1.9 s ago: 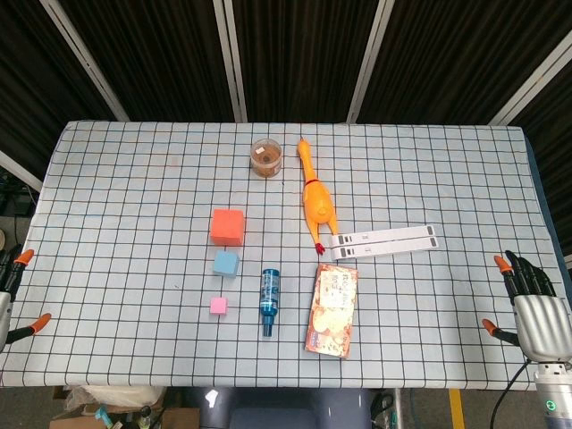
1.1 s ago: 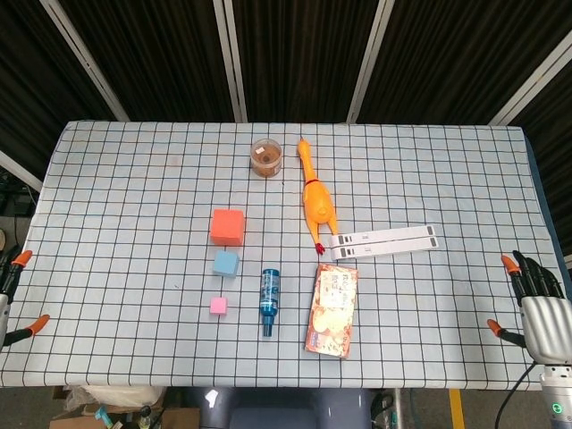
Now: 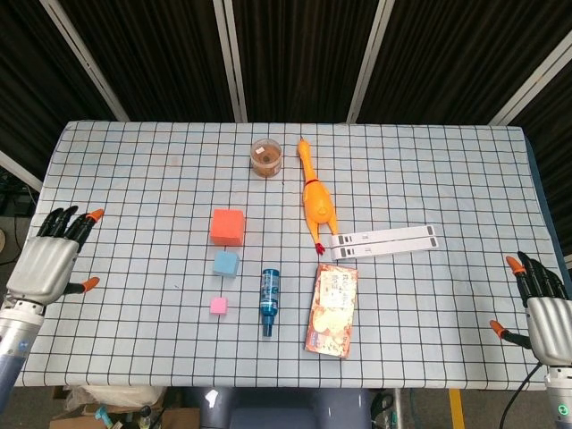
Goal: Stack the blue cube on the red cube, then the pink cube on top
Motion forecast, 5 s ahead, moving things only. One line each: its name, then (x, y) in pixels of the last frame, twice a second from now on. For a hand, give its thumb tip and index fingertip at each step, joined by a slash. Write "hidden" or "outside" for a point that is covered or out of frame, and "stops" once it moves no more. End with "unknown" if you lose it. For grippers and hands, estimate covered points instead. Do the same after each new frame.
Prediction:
left robot hand: (98, 279)/(103, 211) (144, 265)/(149, 225) (175, 274)/(185, 226) (196, 276)/(206, 235) (206, 281)/(217, 243) (208, 278)/(216, 239) (213, 280)/(222, 243) (214, 281)/(223, 245) (205, 283)/(215, 246) (197, 282)/(206, 245) (200, 282)/(210, 245)

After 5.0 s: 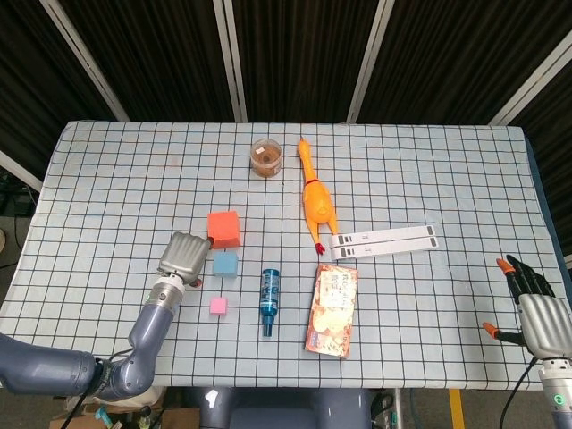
left robot hand: (200, 282)/(210, 245) (197, 282)/(207, 244) (196, 279)/(206, 243) (194, 277)/(205, 242) (205, 286)/(217, 250) (209, 285)/(221, 249) (211, 284)/(222, 248) (213, 283)/(224, 249) (216, 281)/(226, 249) (219, 277)/(228, 248) (221, 277)/(229, 249)
right robot hand: (484, 324)/(498, 259) (484, 324)/(498, 259) (482, 324)/(496, 260) (481, 325)/(494, 261) (480, 325)/(493, 261) (480, 325)/(492, 261) (480, 325)/(493, 261) (481, 326)/(493, 261) (479, 326)/(490, 263) (476, 328)/(486, 264) (475, 328)/(485, 264)

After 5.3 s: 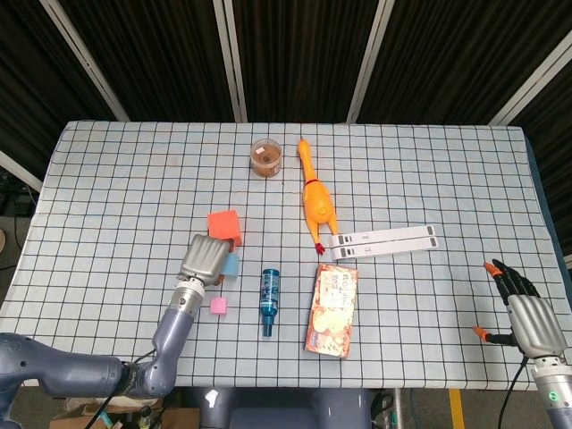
blue cube: (226, 264) (224, 256) (212, 235) (207, 228) (208, 224) (208, 221) (209, 222) (210, 223) (211, 221) stops
left robot hand: (222, 276)/(230, 249) (221, 270)/(222, 240) (209, 250)/(207, 220) (205, 243)/(206, 213) (205, 239)/(205, 209) (205, 236)/(205, 206) (206, 236)/(208, 207) (207, 236)/(211, 207) (208, 235)/(211, 205) stops

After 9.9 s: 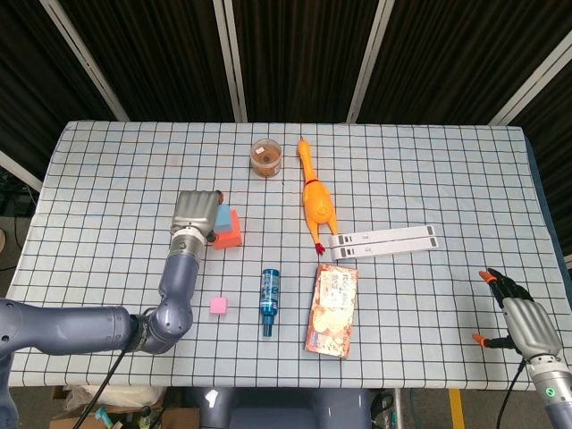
left robot hand: (214, 235)/(221, 202) (206, 237)/(210, 206) (209, 238)/(212, 203) (206, 233)/(210, 198) (202, 235)/(203, 198) (202, 237)/(201, 201) (203, 236)/(202, 201) (209, 236)/(209, 200) (216, 238)/(216, 201) (219, 237)/(221, 202) (219, 236)/(221, 203)
right robot hand: (474, 335)/(480, 273) (474, 335)/(480, 273) (472, 335)/(477, 274) (472, 335)/(477, 274) (470, 336)/(476, 275) (471, 336)/(475, 276) (470, 337)/(474, 276) (471, 337)/(475, 276) (471, 337)/(474, 276) (469, 338)/(473, 277) (467, 339)/(470, 279)

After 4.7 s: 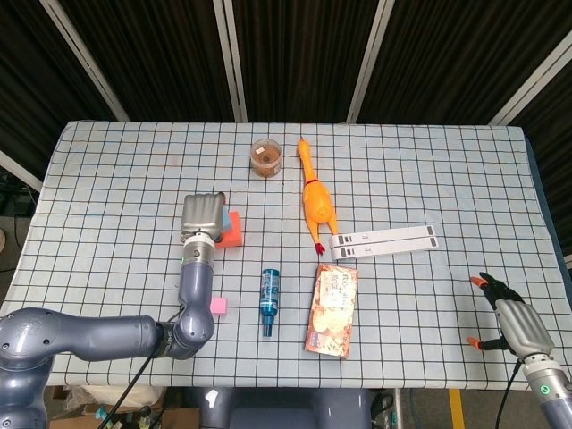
left robot hand: (221, 237)/(223, 203) (218, 236)/(220, 203) (219, 235)/(221, 203) (220, 235)/(224, 204) (224, 237)/(228, 206) (221, 236)/(224, 200) (218, 240)/(222, 190) (210, 233)/(214, 181) (215, 272)/(225, 227) (212, 300)/(223, 262) (207, 311)/(215, 277)

